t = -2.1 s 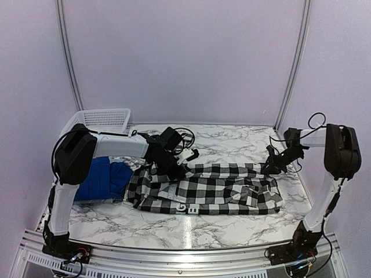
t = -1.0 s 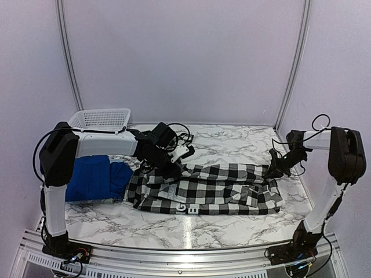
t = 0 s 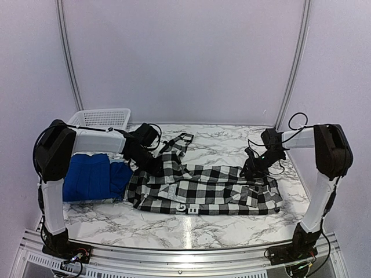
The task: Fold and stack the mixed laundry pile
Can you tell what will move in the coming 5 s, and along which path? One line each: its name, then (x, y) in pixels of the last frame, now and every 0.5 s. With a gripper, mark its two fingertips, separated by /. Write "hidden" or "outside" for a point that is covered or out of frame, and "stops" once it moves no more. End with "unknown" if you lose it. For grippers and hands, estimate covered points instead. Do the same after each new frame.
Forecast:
robot's left gripper: (157, 171)/(162, 173) (164, 143)/(174, 147) (162, 134)/(173, 136) (167, 138)/(177, 138) (166, 142)/(170, 143) (158, 148)/(158, 148) (140, 145)/(150, 146) (143, 145)/(148, 144) (164, 124)/(164, 124) (184, 113)/(185, 113) (191, 129)/(191, 129)
robot's right gripper: (241, 176)/(247, 178) (245, 168)/(251, 170) (247, 158)/(253, 160) (246, 155)/(252, 158) (247, 155)/(253, 158) (249, 157)/(255, 159) (249, 157)/(254, 159) (247, 155)/(253, 158) (239, 125)/(250, 128) (209, 119)/(217, 114) (195, 123)/(197, 121)

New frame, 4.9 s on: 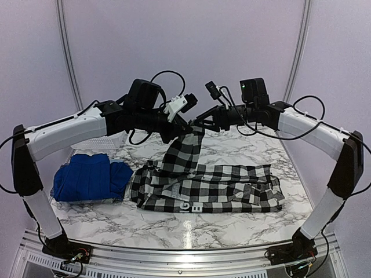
black and white plaid shirt: (203, 182) (205, 183) (206, 186) (206, 189) stops
robot's left gripper: (191, 130)/(191, 130) (169, 116)/(184, 132) (153, 126)/(169, 135) (172, 168)/(180, 175) (177, 191)/(182, 200) (145, 145)/(160, 150) (145, 145)/(161, 148) (144, 145)/(160, 148) (142, 154)/(158, 155) (157, 183)/(168, 188) (162, 198)/(170, 201)
robot's right gripper: (195, 123)/(198, 120) (197, 120)/(197, 120) (204, 140)/(204, 140) (170, 160)/(170, 160) (169, 148)/(169, 148) (194, 155)/(194, 155) (222, 156)/(222, 156) (251, 163)/(251, 163) (261, 170)/(271, 177) (236, 155)/(252, 158) (230, 183)/(243, 183)

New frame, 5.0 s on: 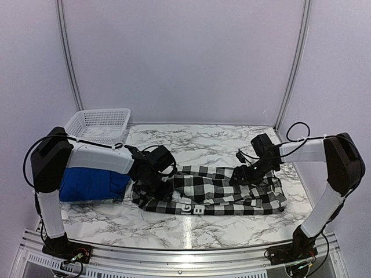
black and white plaid shirt: (207, 190) (205, 189) (205, 189) (194, 178) (192, 177) (192, 176) (192, 176) (192, 178) (191, 180) (191, 180) (189, 170)
robot's left gripper: (162, 197)/(170, 200) (157, 150)/(169, 151) (175, 182)/(183, 185) (172, 157)/(181, 159) (185, 161)/(194, 165) (181, 182)/(195, 188) (146, 180)/(167, 179) (156, 213)/(167, 210) (169, 216)/(170, 215) (174, 217)/(174, 217) (172, 164)/(172, 164)
robot's right gripper: (230, 183)/(244, 183) (226, 180)/(238, 183) (233, 202)/(241, 203) (209, 205)/(215, 207) (207, 198)/(212, 200) (211, 214)/(215, 215) (223, 197)/(229, 200) (224, 211)/(230, 214) (219, 216)/(219, 216) (221, 209)/(221, 209) (217, 165)/(217, 165)

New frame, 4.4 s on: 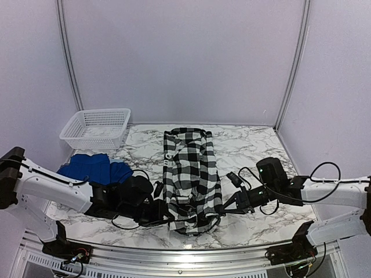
black and white plaid shirt: (191, 182) (189, 171) (187, 160) (186, 159) (185, 159) (185, 162) (185, 173) (185, 178) stops
robot's left gripper: (173, 219)/(173, 219) (172, 170)/(172, 170) (169, 146)/(169, 146) (158, 152)/(168, 144) (168, 145)/(176, 140) (175, 158)/(179, 155) (166, 177)/(177, 172) (172, 165)/(186, 159) (166, 168)/(180, 161) (152, 163)/(166, 157) (152, 167)/(171, 176)
robot's right gripper: (220, 211)/(220, 211) (219, 173)/(219, 173) (212, 151)/(212, 151) (213, 144)/(217, 151) (201, 144)/(203, 147) (196, 158)/(198, 160) (201, 174)/(204, 177) (190, 169)/(192, 172) (190, 169)/(193, 174) (176, 192)/(179, 196) (175, 188)/(178, 192)

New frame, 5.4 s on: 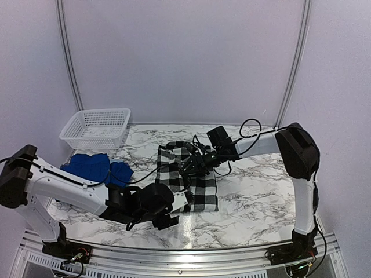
black and white plaid shirt: (185, 178) (185, 178) (188, 189) (189, 200) (187, 207) (186, 212) (184, 210) (185, 205) (185, 203) (185, 202) (187, 201)
robot's left gripper: (169, 195)/(178, 216) (186, 201)/(187, 213) (189, 215)/(189, 216) (190, 215)/(190, 216) (187, 194)/(188, 195) (186, 207)/(186, 207) (180, 192)/(180, 193) (183, 184)/(183, 185) (159, 151)/(173, 165) (145, 157)/(162, 159) (148, 170)/(161, 170)
robot's right gripper: (179, 173)/(182, 176) (179, 181)/(182, 183) (181, 181)/(184, 184) (181, 197)/(183, 198) (178, 224)/(180, 224) (181, 175)/(184, 176) (182, 189)/(185, 190) (184, 190)/(187, 191) (214, 159)/(220, 163) (209, 172)/(216, 172) (214, 184)/(214, 184)

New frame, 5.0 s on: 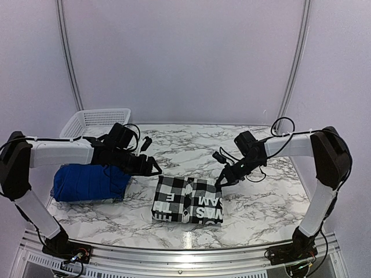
black and white plaid shirt: (187, 200) (189, 197) (190, 192) (193, 192) (192, 191) (190, 188) stops
robot's left gripper: (148, 172)/(161, 172) (159, 179)/(169, 177) (169, 169)/(169, 169) (175, 171)/(175, 171) (169, 176)/(169, 176) (163, 167)/(163, 167) (163, 172)/(167, 172) (136, 122)/(155, 121) (165, 158)/(180, 157) (179, 196)/(191, 189) (177, 184)/(188, 177)
robot's right gripper: (216, 186)/(216, 186) (215, 191)/(215, 191) (219, 176)/(219, 176) (223, 186)/(223, 186) (219, 177)/(219, 177) (215, 172)/(215, 172) (216, 175)/(219, 175) (226, 120)/(241, 121) (204, 154)/(213, 161) (195, 189)/(203, 200) (203, 178)/(209, 188)

